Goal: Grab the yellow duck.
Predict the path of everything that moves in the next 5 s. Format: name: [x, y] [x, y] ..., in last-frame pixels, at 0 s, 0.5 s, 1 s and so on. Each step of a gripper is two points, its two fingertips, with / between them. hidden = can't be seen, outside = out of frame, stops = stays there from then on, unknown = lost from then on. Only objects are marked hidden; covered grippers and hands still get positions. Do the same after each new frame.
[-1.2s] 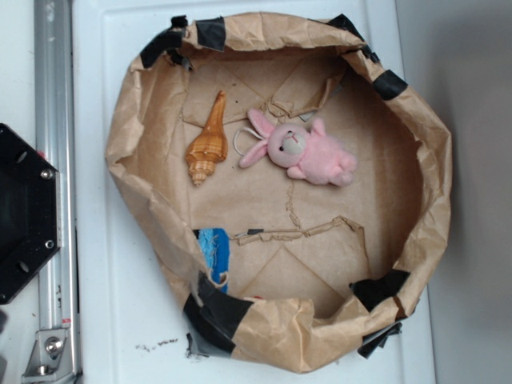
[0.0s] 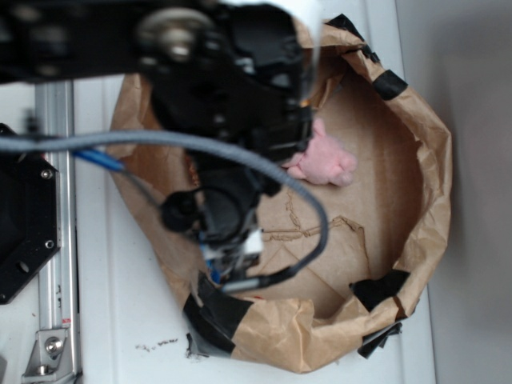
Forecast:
blue sponge: [211, 259] [211, 259] [211, 259] [211, 259] [211, 259] [211, 259] hidden hidden [213, 275] hidden hidden
black robot gripper: [232, 254]/[218, 182] [248, 249]/[228, 181] [280, 243]/[251, 184] [299, 269]/[250, 208] [300, 306]/[247, 246] [299, 322]/[246, 262] [298, 333]/[256, 275] [281, 336]/[250, 279] [264, 333]/[237, 277] [296, 335]/[267, 280] [337, 340]/[318, 286]

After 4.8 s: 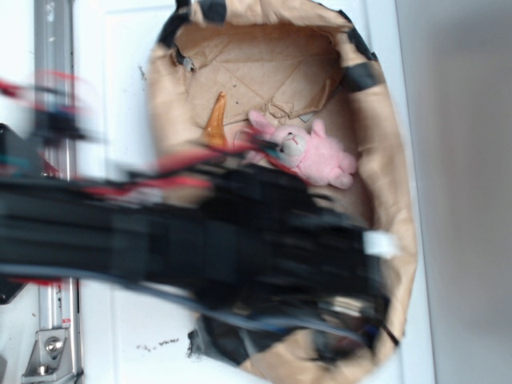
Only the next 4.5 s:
black robot gripper: [328, 338]/[301, 283] [342, 342]/[332, 289] [323, 338]/[310, 286] [303, 322]/[287, 276] [261, 286]/[235, 240] [276, 274]/[241, 229] [286, 269]/[253, 222] [305, 243]/[275, 204] [301, 234]/[274, 202] [285, 234]/[260, 200]

